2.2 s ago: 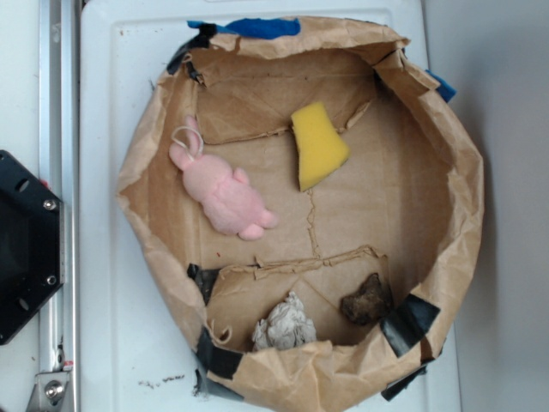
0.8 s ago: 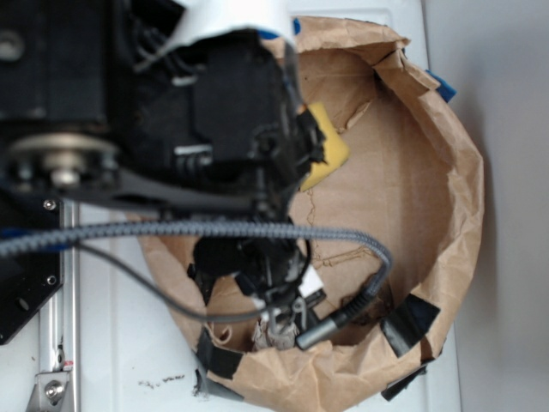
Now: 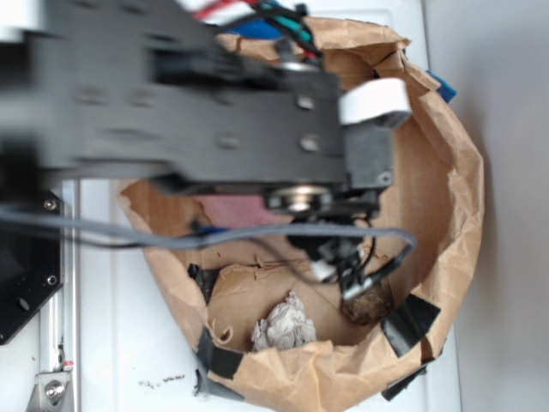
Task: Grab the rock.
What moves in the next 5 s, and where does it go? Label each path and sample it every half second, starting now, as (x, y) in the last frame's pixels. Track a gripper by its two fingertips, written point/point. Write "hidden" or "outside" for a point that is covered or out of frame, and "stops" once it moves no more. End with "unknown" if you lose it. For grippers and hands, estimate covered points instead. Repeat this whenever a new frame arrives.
robot's right gripper: (267, 164)/(318, 244) (273, 153)/(316, 219) (286, 168)/(334, 239) (294, 170)/(346, 245) (277, 176)/(332, 253) (278, 192)/(330, 269) (291, 208)/(339, 279) (317, 211)/(366, 281) (327, 221)/(374, 291) (336, 230)/(383, 297) (352, 235)/(398, 301)

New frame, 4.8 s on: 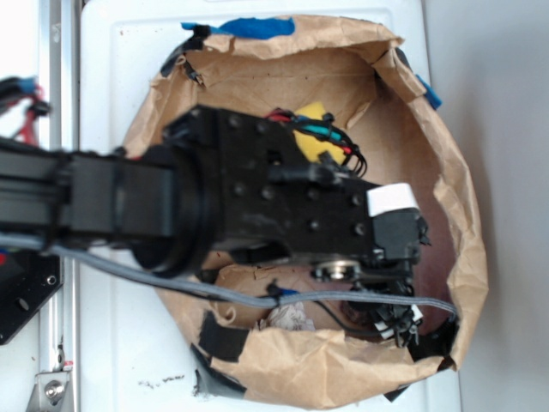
brown rock: (366, 300) (366, 301) (366, 303) hidden hidden hidden hidden (267, 259) (255, 248) (255, 248) hidden
robot's right gripper: (347, 233)/(394, 299) (354, 243)/(399, 311) (361, 250)/(406, 316) (374, 268)/(412, 336) (357, 266)/(385, 319) (333, 259)/(357, 304) (324, 247)/(350, 291) (286, 207)/(316, 248) (252, 178)/(269, 200) (257, 166)/(279, 199) (249, 187)/(285, 263)

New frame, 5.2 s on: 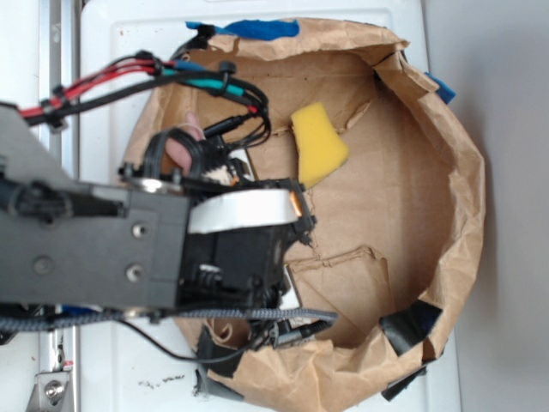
robot's right gripper: (253, 196)/(282, 285) (250, 196)/(283, 282) (262, 207)/(271, 299) (256, 167)/(250, 253) (271, 183)/(259, 269) (291, 193)/(265, 276) (294, 188)/(268, 268) (299, 203)/(271, 277) (300, 210)/(269, 280) (281, 224)/(247, 294) (279, 230)/(243, 300)

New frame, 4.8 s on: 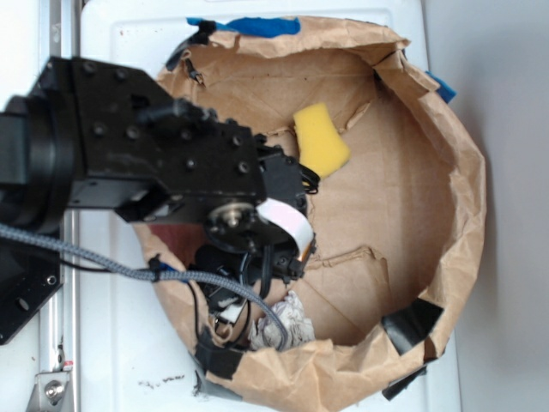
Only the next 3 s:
robot's right gripper: (276, 232)/(240, 303) (280, 227)/(245, 297) (270, 220)/(236, 287) (247, 221)/(211, 286) (249, 216)/(215, 282) (252, 225)/(226, 276) (253, 224)/(229, 276)

